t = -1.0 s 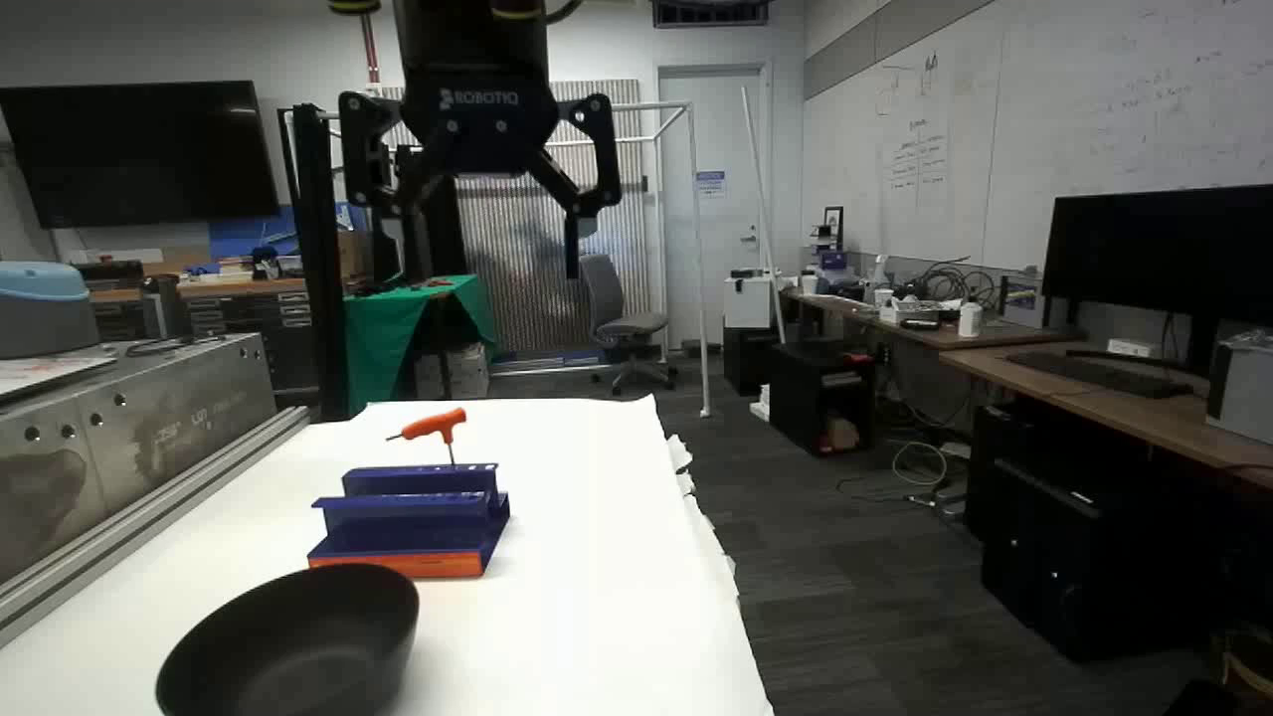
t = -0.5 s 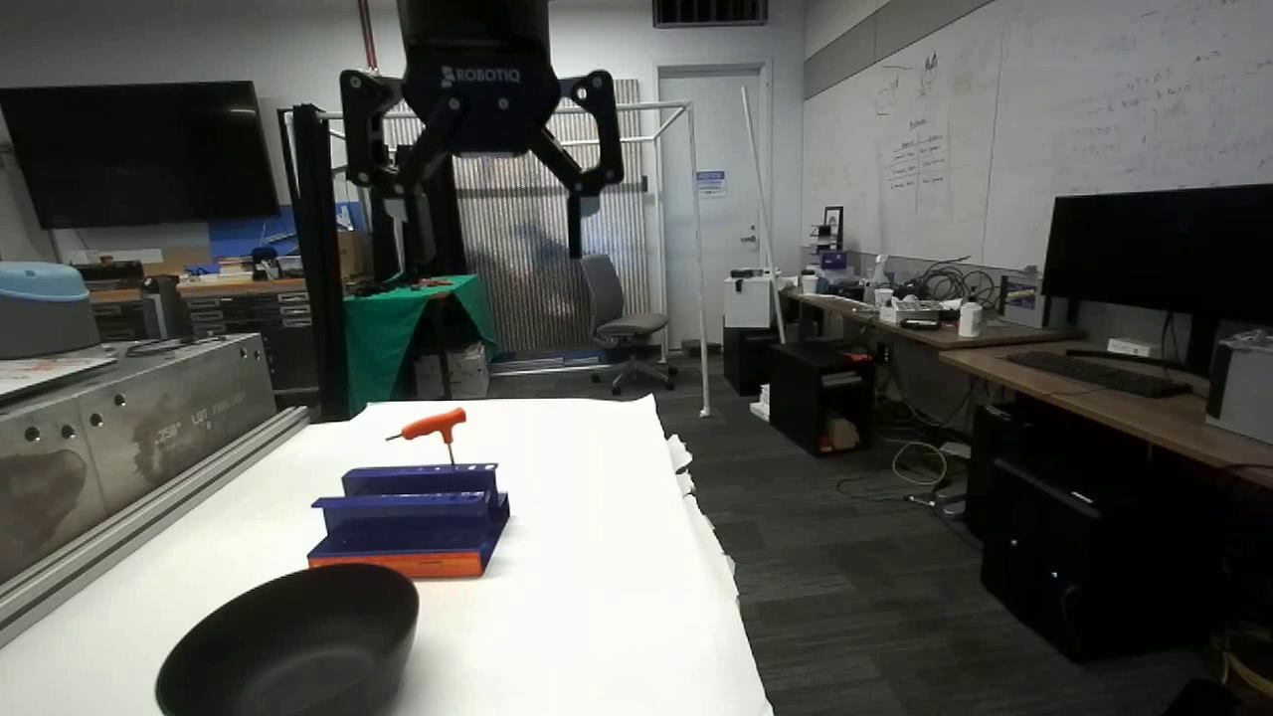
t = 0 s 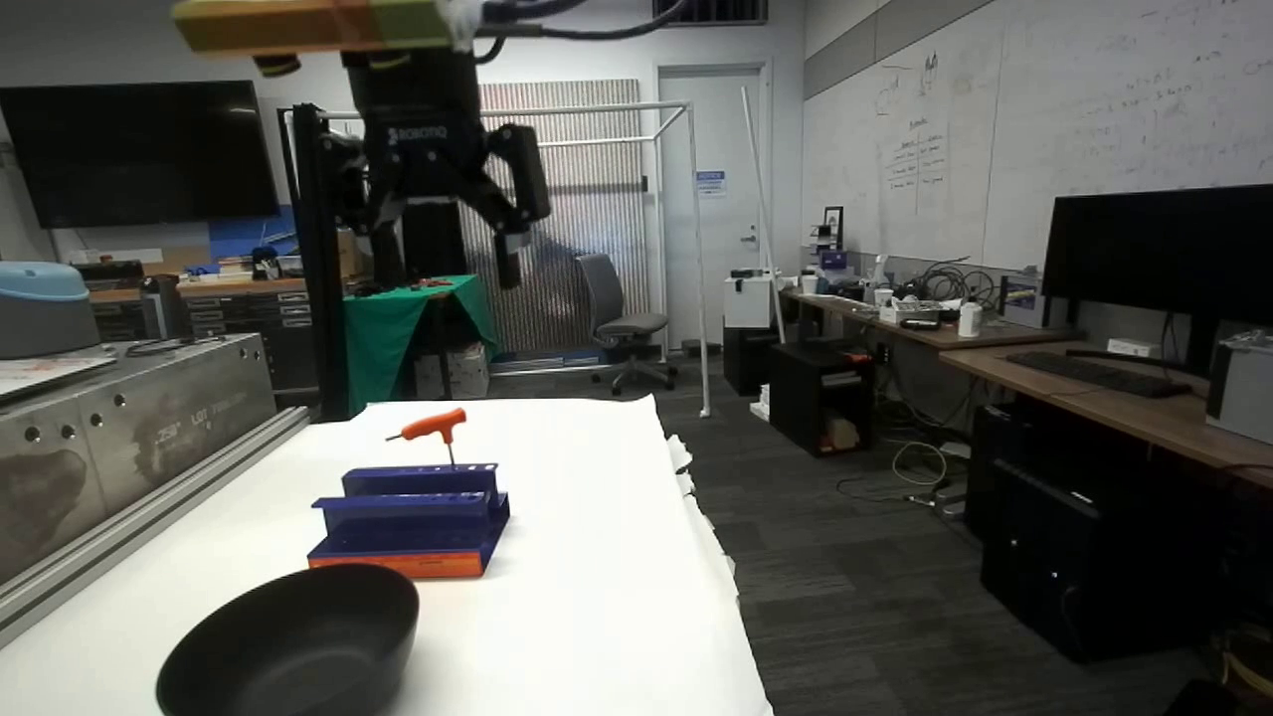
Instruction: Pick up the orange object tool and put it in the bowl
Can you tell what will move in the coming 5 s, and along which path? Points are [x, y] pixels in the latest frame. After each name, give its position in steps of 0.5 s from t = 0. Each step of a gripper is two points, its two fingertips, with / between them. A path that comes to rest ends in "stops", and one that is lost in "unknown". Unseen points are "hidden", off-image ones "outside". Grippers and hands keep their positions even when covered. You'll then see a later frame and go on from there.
orange T-handle hex key: [440, 434] [440, 434] [440, 434] [440, 434] [440, 434] [440, 434] [442, 423] [426, 358] [404, 326] [420, 460] [407, 519]
gripper: [513, 289]/[403, 289] [446, 327]/[382, 329] [462, 381]/[410, 381] [450, 409]/[404, 399] [438, 424]/[393, 413] [439, 441]/[413, 434] [450, 432]/[440, 430] [427, 337]/[416, 336] [413, 313]/[398, 317] [441, 457]/[425, 457] [413, 510]/[398, 507]

